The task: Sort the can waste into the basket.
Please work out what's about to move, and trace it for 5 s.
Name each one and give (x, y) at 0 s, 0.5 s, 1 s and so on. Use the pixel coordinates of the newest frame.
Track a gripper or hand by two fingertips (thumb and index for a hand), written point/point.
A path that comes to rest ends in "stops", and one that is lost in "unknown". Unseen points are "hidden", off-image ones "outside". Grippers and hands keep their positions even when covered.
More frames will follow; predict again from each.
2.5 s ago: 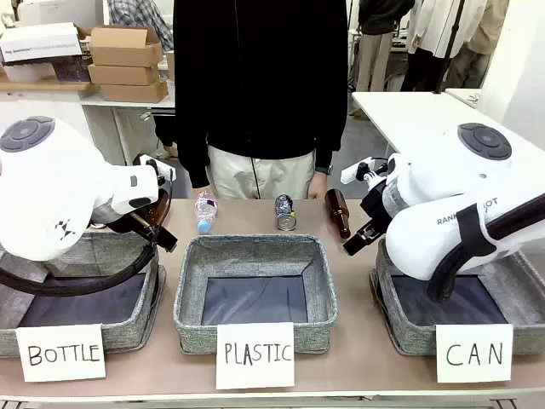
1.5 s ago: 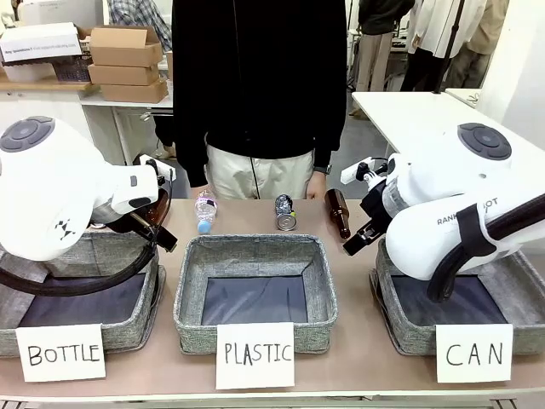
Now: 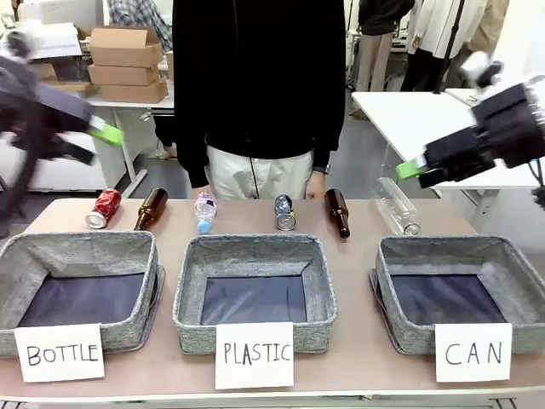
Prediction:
large clear plastic bottle: (396, 207) (396, 207) (395, 204) (378, 169) (300, 53) (259, 48) (232, 241) (259, 294) stops
hand on the left: (212, 201)/(204, 210) (210, 201)/(202, 210) (210, 201)/(202, 210) (210, 201)/(202, 210) (209, 200)/(201, 209) (207, 199)/(198, 207) (202, 195)/(195, 203) (200, 196)/(193, 204) (198, 200)/(189, 208) (194, 200)/(186, 208) (192, 200)/(184, 209)
hand on the right: (307, 198)/(313, 204) (318, 193)/(331, 198) (379, 181)/(411, 184) (358, 161)/(388, 162) (287, 57)/(319, 46) (252, 62)/(284, 38) (255, 229)/(274, 258) (269, 218)/(279, 236) (292, 187)/(298, 193) (293, 193)/(298, 197) (293, 195)/(299, 199)
robot's left gripper: (128, 146)/(104, 159) (5, 91)/(16, 144) (10, 94)/(19, 147) (5, 94)/(14, 147) (6, 95)/(15, 148) (107, 141)/(78, 165) (116, 149)/(82, 166) (76, 176)/(38, 182) (111, 191)/(78, 196) (124, 207)/(95, 210) (120, 212)/(110, 213)
robot's right gripper: (417, 183)/(396, 174) (499, 174)/(519, 126) (480, 187)/(490, 146) (488, 186)/(500, 144) stops

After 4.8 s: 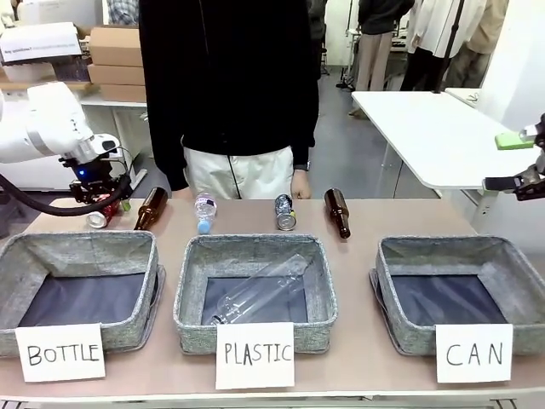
red soda can: (103, 209) (105, 209) (105, 207) (89, 169) (32, 184) (106, 195) (221, 218) (341, 253) (421, 266) (441, 264) (459, 310)
small plastic bottle with blue cap: (205, 211) (205, 211) (205, 211) (205, 211) (217, 181) (236, 84) (246, 41) (247, 44) stops
hand on the left: (192, 200)/(184, 209) (199, 199)/(191, 207) (213, 178)/(207, 184) (218, 195)/(203, 199) (226, 175)/(207, 186) (245, 89)/(227, 78) (254, 51)/(237, 29) (256, 53)/(238, 31) (257, 54)/(239, 32) stops
robot's left gripper: (128, 210)/(102, 212) (123, 211)/(106, 212) (119, 210)/(106, 211) (114, 171)/(99, 175) (46, 186)/(33, 190) (65, 199)/(54, 202) (285, 196)/(279, 191) (408, 268)/(404, 257) (428, 276)/(424, 265) (449, 267)/(440, 252) (448, 271)/(437, 252)
robot's right gripper: (486, 186)/(497, 144) (486, 186)/(498, 144) (486, 186)/(498, 144) (486, 186)/(497, 144) (486, 186)/(497, 144) (500, 177)/(515, 134) outside outside outside stops

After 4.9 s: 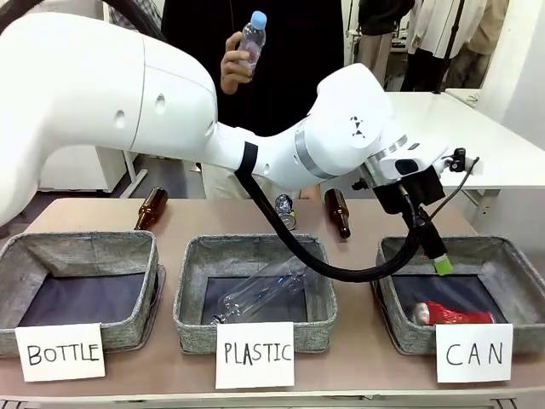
red soda can: (453, 316) (469, 301) stops
small plastic bottle with blue cap: (251, 46) (251, 46) (251, 47) (240, 70) (222, 170) (212, 288) stops
brown glass bottle: (151, 210) (151, 210) (151, 210) (151, 210) (151, 210) (151, 210) (151, 210) (151, 210) (151, 210) (151, 210) (165, 200)
hand on the left: (259, 55)/(241, 34) (259, 55)/(241, 34) outside outside (241, 162)/(211, 163) (227, 247)/(202, 262) (215, 188)/(206, 192) (201, 198)/(192, 206) (202, 197)/(194, 203) (194, 200)/(182, 202) (179, 202)/(151, 205)
hand on the right: (301, 199)/(307, 204) (301, 199)/(307, 204) (301, 200)/(307, 206) (302, 199)/(308, 204) (306, 196)/(312, 202) (304, 197)/(310, 202) (294, 198)/(300, 203) (292, 195)/(298, 200) (291, 196)/(297, 200) (292, 196)/(298, 201) (297, 198)/(303, 203)
robot's left gripper: (448, 271)/(438, 254) (444, 270)/(431, 248) (344, 213)/(325, 200) (165, 139)/(142, 157) (61, 101)/(62, 142) (70, 107)/(67, 145) stops
robot's right gripper: outside outside outside outside (456, 163)/(457, 108) (477, 160)/(482, 105) (475, 161)/(479, 105) (412, 173)/(385, 139) (360, 173)/(323, 155) (360, 173)/(323, 155) (354, 176)/(316, 164)

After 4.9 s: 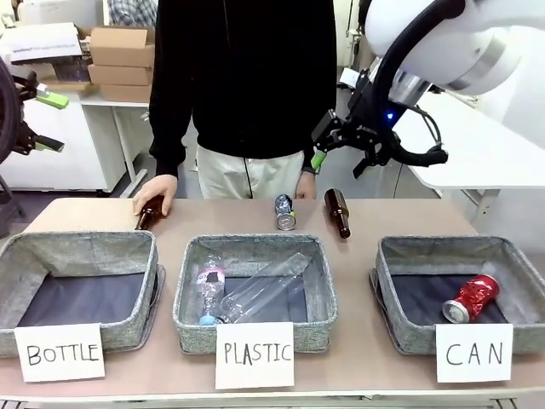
dark crushed can: (284, 212) (284, 212) (284, 212) (284, 212) (284, 212) (286, 212) (286, 200) (314, 207) (318, 238) stops
brown glass bottle: (151, 210) (208, 114) (226, 20) (186, 94) (100, 262) (85, 295) stops
hand on the left: (164, 214)/(135, 214) (221, 111)/(199, 113) (239, 17)/(220, 2) (200, 94)/(171, 80) (118, 266)/(75, 266) (139, 170)/(111, 181) (193, 195)/(182, 204) (203, 200)/(194, 209) (197, 202)/(188, 211) (201, 201)/(192, 209) (208, 200)/(200, 209)
robot's right gripper: (356, 176)/(317, 164) (321, 193)/(287, 184) (308, 213)/(274, 211) (301, 220)/(270, 218) (292, 226)/(280, 226) (287, 228)/(286, 228) (294, 221)/(277, 220) (340, 196)/(340, 196) (443, 240)/(443, 240) (396, 217)/(382, 216) (327, 209)/(311, 210)

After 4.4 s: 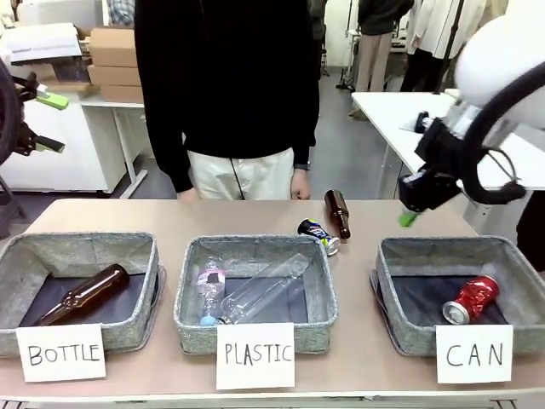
dark crushed can: (318, 237) (318, 237) (318, 237) (318, 237) (318, 236) (322, 224) (328, 208) (345, 202) (407, 231) (470, 261) (478, 264)
brown glass bottle: (337, 212) (337, 212) (337, 212) (337, 212) (337, 212) (337, 212) (337, 212) (332, 204) (304, 165) (276, 125) (261, 37)
hand on the left: (199, 201)/(191, 210) (207, 200)/(198, 209) (214, 200)/(205, 208) (215, 199)/(207, 208) (215, 199)/(207, 208) (216, 199)/(207, 208) (216, 199)/(208, 208) (216, 199)/(208, 208) (216, 199)/(208, 208) (216, 199)/(208, 208) (228, 184)/(220, 192)
hand on the right: (292, 196)/(299, 200) (298, 192)/(305, 198) (304, 189)/(311, 195) outside outside outside outside (304, 178)/(311, 184) (286, 151)/(295, 153) (267, 125)/(280, 123) (251, 40)/(271, 25)
robot's right gripper: (409, 222)/(401, 222) (339, 205)/(313, 205) (328, 218)/(301, 221) (329, 235)/(300, 239) (316, 247)/(313, 248) (319, 244)/(315, 245) (318, 243)/(317, 243) (340, 208)/(339, 208) (462, 261)/(461, 261) (467, 284)/(466, 284) (476, 275)/(447, 268)

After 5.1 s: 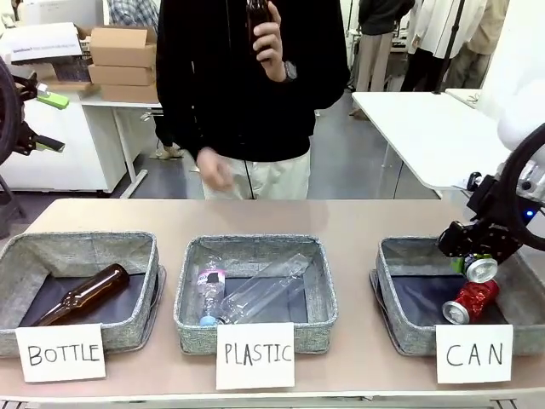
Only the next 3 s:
dark crushed can: (477, 263) (467, 268) (457, 272) (447, 277) stops
brown glass bottle: (85, 295) (83, 295) (81, 296) (78, 297) (76, 297) stops
brown glass bottle: (259, 17) (207, 109) (154, 201) (102, 293) (106, 295) (111, 298) (112, 298)
hand on the left: (231, 180)/(223, 188) (196, 218)/(177, 222) (160, 256)/(131, 256) (125, 295)/(85, 291) (162, 251)/(136, 252) (199, 207)/(187, 214) (197, 201)/(189, 210)
hand on the right: (248, 20)/(270, 3) (267, 78)/(283, 67) (285, 135)/(296, 132) (304, 192)/(309, 197) (299, 193)/(304, 198) (293, 195)/(300, 199) (293, 196)/(300, 200)
robot's right gripper: (465, 276)/(453, 273) (475, 267)/(444, 260) (476, 264)/(439, 254) (447, 202)/(426, 168) (444, 184)/(431, 143) (445, 189)/(430, 150) (445, 189)/(430, 149)

